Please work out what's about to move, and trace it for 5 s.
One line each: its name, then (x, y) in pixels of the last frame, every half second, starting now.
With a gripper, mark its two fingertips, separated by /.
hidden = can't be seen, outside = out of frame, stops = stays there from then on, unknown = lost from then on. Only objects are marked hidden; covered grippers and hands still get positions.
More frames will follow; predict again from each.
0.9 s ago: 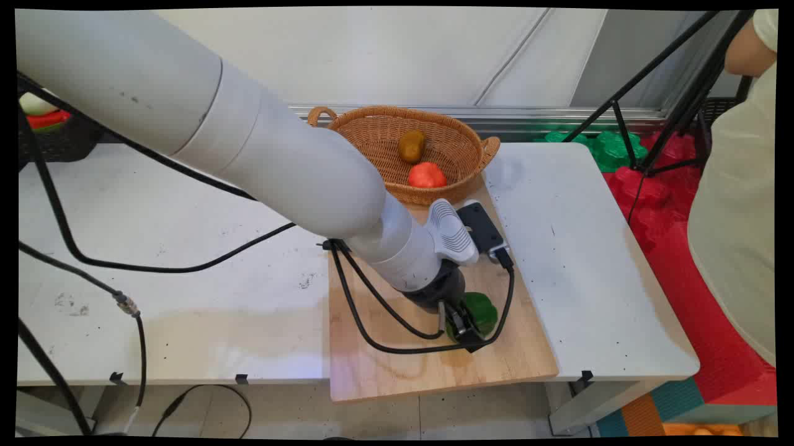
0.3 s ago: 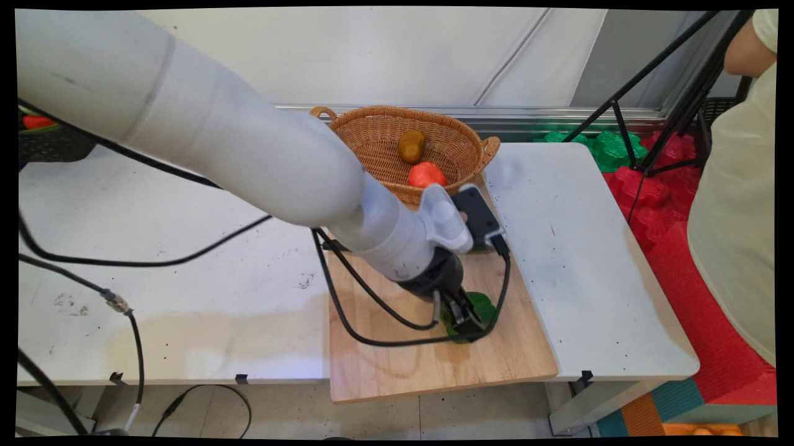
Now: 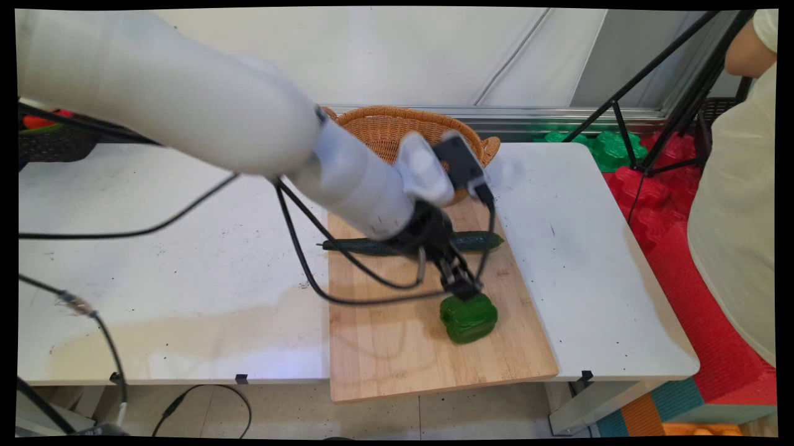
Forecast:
brown potato: (412, 146) (412, 146) (412, 146) (412, 146) (412, 146) (411, 146) (409, 146) (410, 140) (412, 119) (408, 126) (403, 173)
black robot gripper: (470, 296)/(459, 261) (436, 194)/(425, 167) (415, 142)/(406, 122) (406, 116)/(398, 101) (415, 128)/(401, 114) (421, 138)/(402, 126) (422, 146)/(400, 134) (425, 143)/(400, 131) (426, 120)/(402, 110) (422, 132)/(402, 117) (412, 185)/(399, 161)

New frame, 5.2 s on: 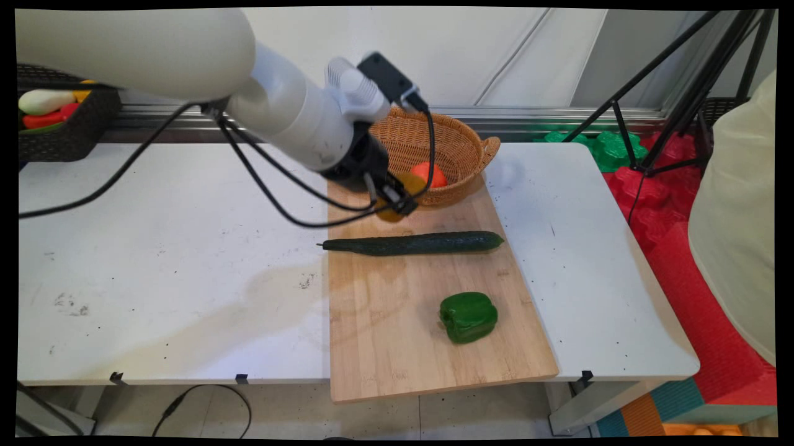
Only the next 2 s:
brown potato: (401, 197) (403, 239) (406, 265) (406, 279) (404, 284)
black robot gripper: (408, 212)/(397, 185) (410, 255)/(398, 226) (412, 283)/(401, 253) (414, 300)/(401, 265) (414, 307)/(399, 266)

